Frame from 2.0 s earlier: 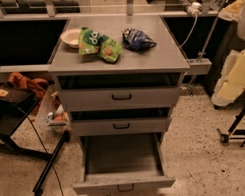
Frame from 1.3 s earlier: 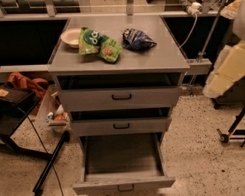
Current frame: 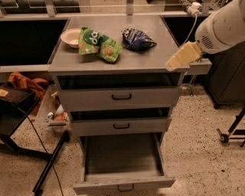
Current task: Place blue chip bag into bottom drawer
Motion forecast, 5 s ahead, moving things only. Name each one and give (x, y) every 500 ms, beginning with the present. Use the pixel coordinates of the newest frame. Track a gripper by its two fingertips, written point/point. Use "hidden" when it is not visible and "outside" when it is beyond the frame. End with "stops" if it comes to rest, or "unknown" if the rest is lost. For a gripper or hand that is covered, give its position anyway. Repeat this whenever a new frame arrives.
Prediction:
robot gripper: (168, 67)/(212, 22) (168, 66)/(211, 22) (166, 62)/(211, 23) (160, 53)/(205, 23) (152, 46)/(194, 22) (144, 42)/(185, 20) (141, 42)/(181, 20) (137, 45)/(174, 22) (133, 47)/(168, 24) (128, 47)/(162, 25) (123, 48)/(156, 25)

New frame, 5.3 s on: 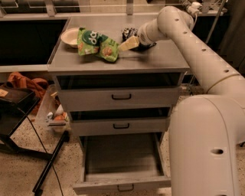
blue chip bag: (138, 40) (136, 38) (133, 38) (134, 37) (135, 36) (139, 34) (145, 34) (149, 40) (149, 52) (149, 67) (148, 83)
white paper bowl: (75, 37) (81, 37) stops
robot gripper: (119, 49)/(152, 26) (122, 49)/(149, 29) (126, 47)/(147, 33) (131, 45)/(144, 34) (136, 42)/(142, 36) (141, 40)/(146, 35) (147, 41)/(152, 35) (150, 47)/(156, 41) (151, 59)/(157, 53) (151, 75)/(156, 69) (151, 90)/(156, 84)

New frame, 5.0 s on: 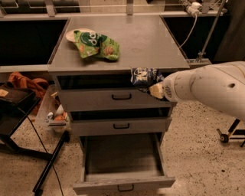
blue chip bag: (148, 83) (145, 86) (141, 100) (136, 118) (130, 131) (125, 144) (123, 149) (123, 151) (123, 154) (123, 157) (124, 157)
robot gripper: (151, 90)/(156, 84) (148, 94)/(153, 88) (144, 108)/(148, 103) (138, 125)/(142, 120) (131, 137)/(136, 132) (125, 149)/(129, 144) (123, 154)/(127, 149) (123, 156)/(127, 151) (123, 158)/(127, 153) (123, 161)/(127, 156) (123, 161)/(126, 156)

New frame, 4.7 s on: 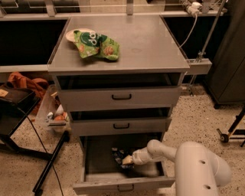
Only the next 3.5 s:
blue chip bag: (123, 158) (123, 157) (123, 157) (124, 158) (129, 162) (133, 165) stops
robot gripper: (123, 162)/(126, 157) (123, 160)/(126, 155) (120, 159)/(127, 153) (117, 157)/(131, 152) (123, 157)/(140, 151) (129, 157)/(149, 151) (134, 157)/(156, 151) (138, 157)/(160, 151)

